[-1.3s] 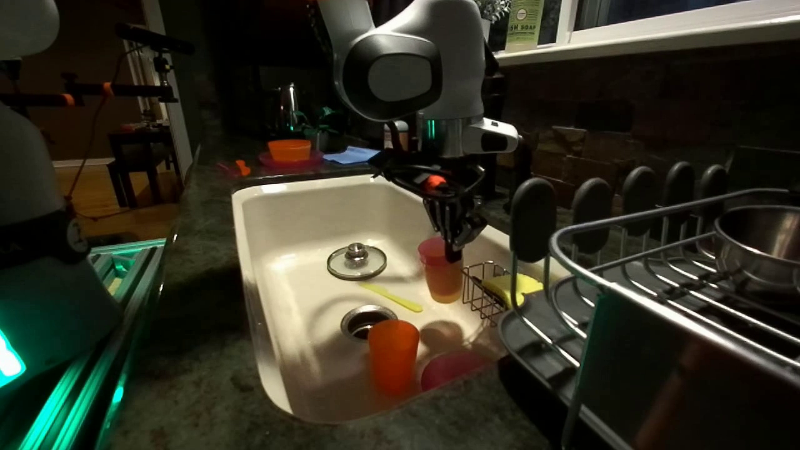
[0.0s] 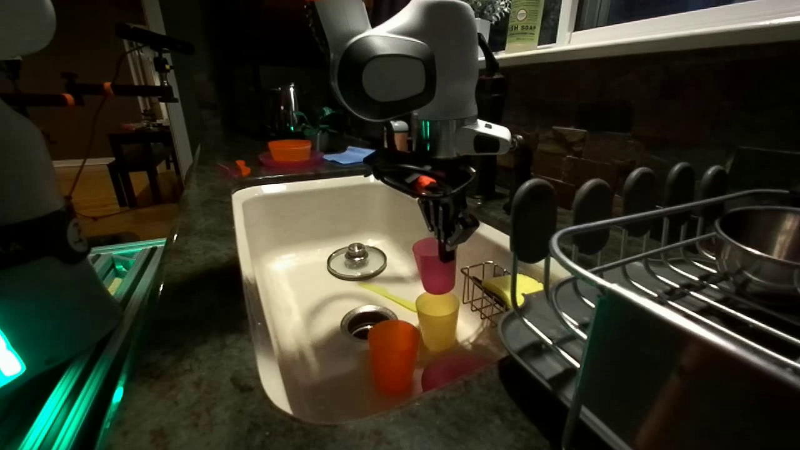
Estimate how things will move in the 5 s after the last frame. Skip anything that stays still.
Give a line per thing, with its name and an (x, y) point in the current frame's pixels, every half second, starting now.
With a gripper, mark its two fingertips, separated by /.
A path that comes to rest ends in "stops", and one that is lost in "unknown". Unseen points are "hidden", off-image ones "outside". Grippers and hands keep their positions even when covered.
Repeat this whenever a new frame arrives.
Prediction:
pink plastic cup: (435, 266) (415, 268) (395, 270) (377, 275) (371, 292) (374, 317) stops
gripper: (448, 261)/(447, 260) (437, 258)/(435, 257) (422, 248)/(421, 247) (395, 272)/(393, 271) (391, 283)/(389, 282) (392, 293)/(383, 290) (410, 290)/(374, 280) (411, 274)/(368, 263) (404, 278)/(366, 262) (402, 287)/(367, 269) (404, 286)/(369, 267)

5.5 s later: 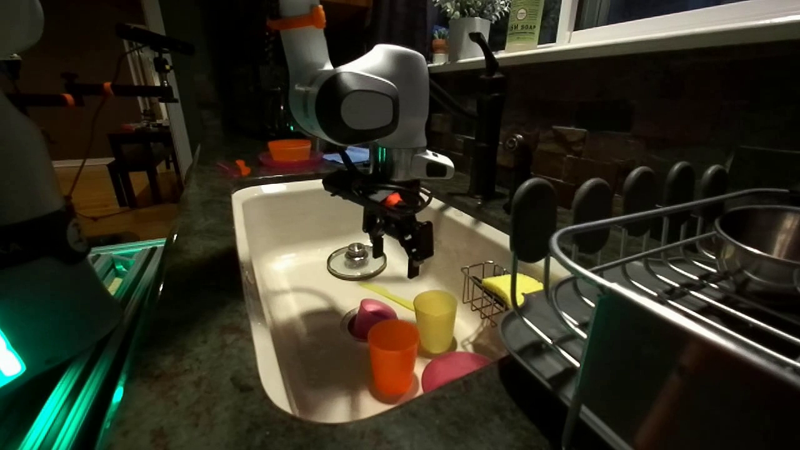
pink plastic cup: (371, 320) (371, 320) (371, 320) (371, 320) (371, 320) (371, 320) (370, 319) (368, 319) (366, 296) (363, 272) (357, 268)
gripper: (412, 275)/(379, 257) (407, 284)/(379, 262) (391, 290)/(367, 266) (380, 299)/(360, 277) (393, 312)/(374, 288) (389, 320)/(372, 295) (390, 327)/(377, 304) (386, 322)/(382, 315) (389, 304)/(387, 303) (382, 270)/(380, 269) (373, 256)/(370, 255)

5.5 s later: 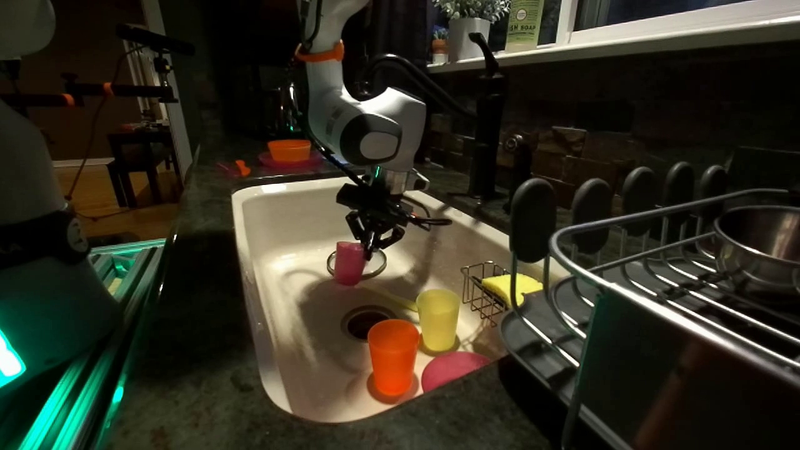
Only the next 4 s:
gripper: (370, 258)/(367, 257) (372, 262)/(354, 256) (384, 247)/(348, 235) (374, 239)/(343, 218) (344, 231)/(318, 205) (338, 210)/(315, 191) (338, 184)/(314, 181) (366, 154)/(338, 159) (399, 118)/(375, 122)

